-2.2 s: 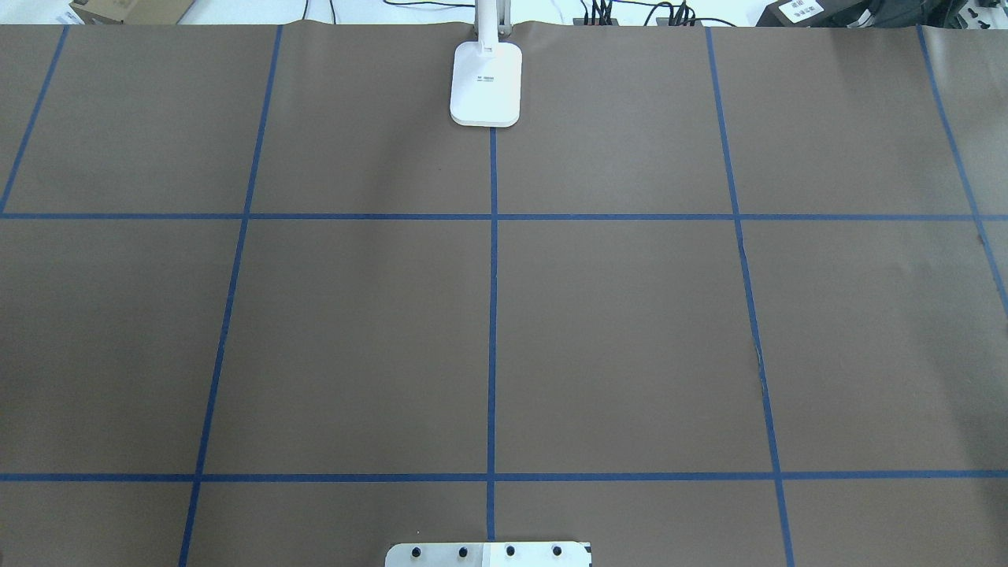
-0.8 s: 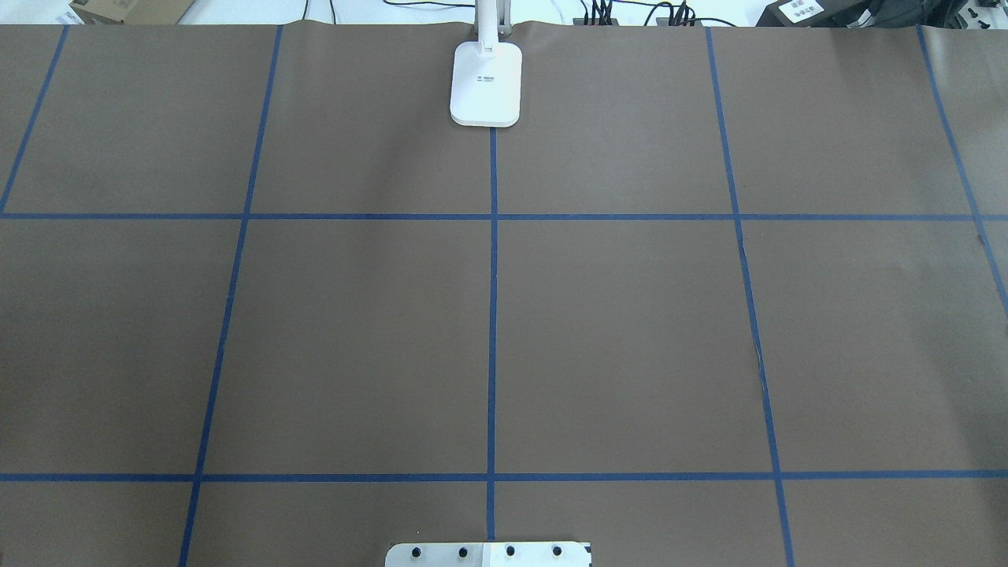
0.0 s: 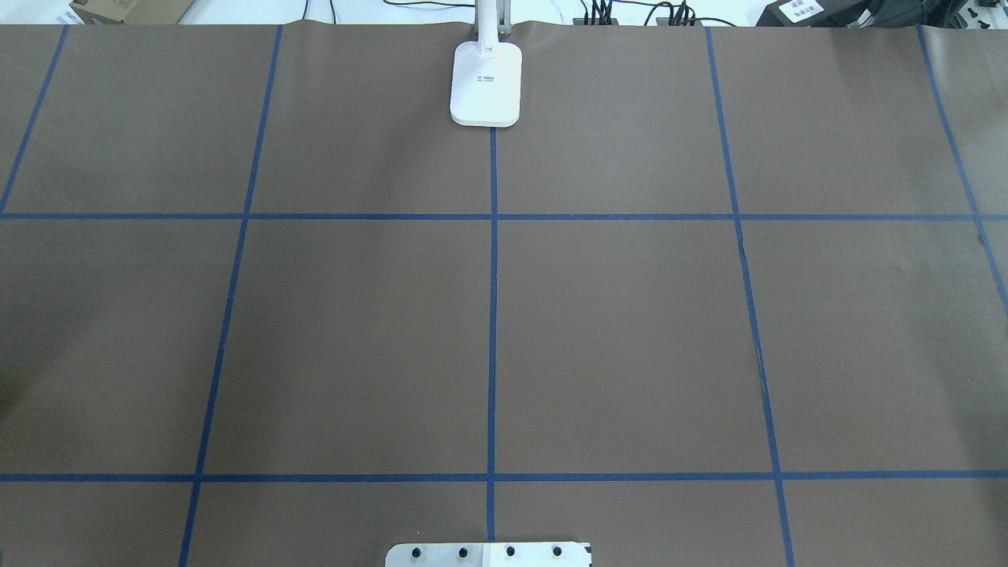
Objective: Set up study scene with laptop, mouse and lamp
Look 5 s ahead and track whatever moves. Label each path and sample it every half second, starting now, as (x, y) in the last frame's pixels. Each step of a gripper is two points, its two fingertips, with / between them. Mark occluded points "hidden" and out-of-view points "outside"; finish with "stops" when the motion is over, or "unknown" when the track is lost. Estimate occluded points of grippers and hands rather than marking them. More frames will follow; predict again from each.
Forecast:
grey open laptop: hidden (60, 275) (197, 205) (293, 194) (372, 207) (438, 225) (499, 241) (497, 222) (495, 213) (491, 200) (490, 195)
robot's left gripper: outside outside (128, 76)/(130, 72) (254, 88)/(255, 84) (384, 118)/(385, 115) (491, 145)/(491, 142) (507, 134)/(507, 132) (503, 125)/(503, 122) (502, 116)/(502, 113) (492, 103)/(492, 100) (491, 119)/(494, 76)

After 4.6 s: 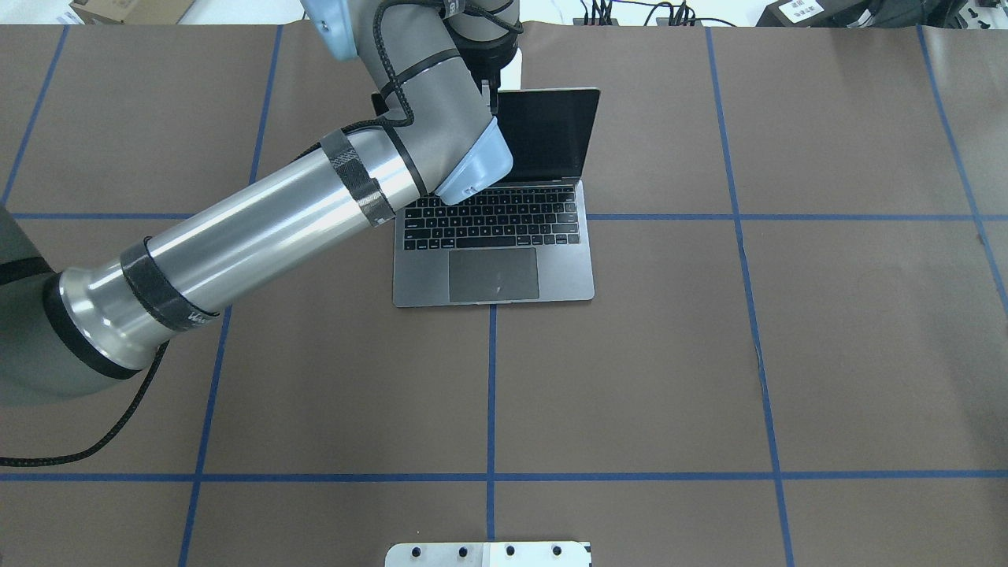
robot's left gripper: (493, 102)/(493, 99) (487, 123)/(490, 69) (382, 166)/(404, 101) (221, 223)/(278, 172) (116, 238)/(193, 216) outside/(75, 218) outside/(29, 209) outside/(27, 207) outside outside outside

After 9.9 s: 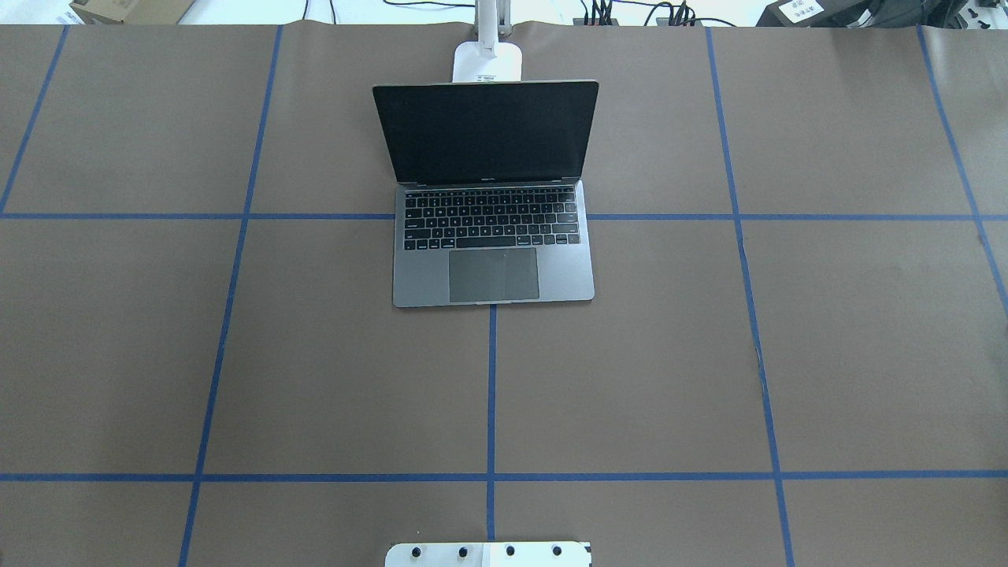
black mouse pad: hidden hidden hidden hidden hidden hidden hidden hidden (959, 300) (863, 280) (782, 267)
robot's right gripper: outside outside outside outside outside outside outside outside (978, 268)/(978, 268) (851, 245)/(851, 245) (759, 234)/(759, 234)

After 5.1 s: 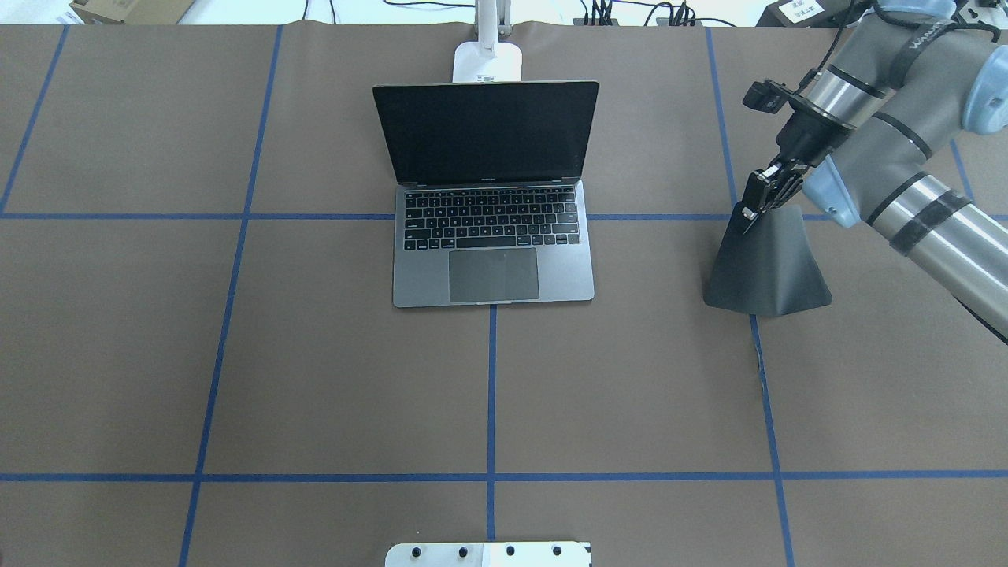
black mouse pad: (765, 265) (732, 265) (718, 260) (706, 256) (694, 257) stops
robot's right gripper: (741, 231)/(741, 231) (700, 229)/(700, 229) (680, 220)/(680, 220) (657, 209)/(669, 208) (633, 180)/(669, 177) (652, 141)/(691, 142) (712, 156)/(760, 155) (779, 178)/(834, 177) (872, 206)/(934, 204) (886, 210)/(949, 207) (882, 206)/(943, 202)

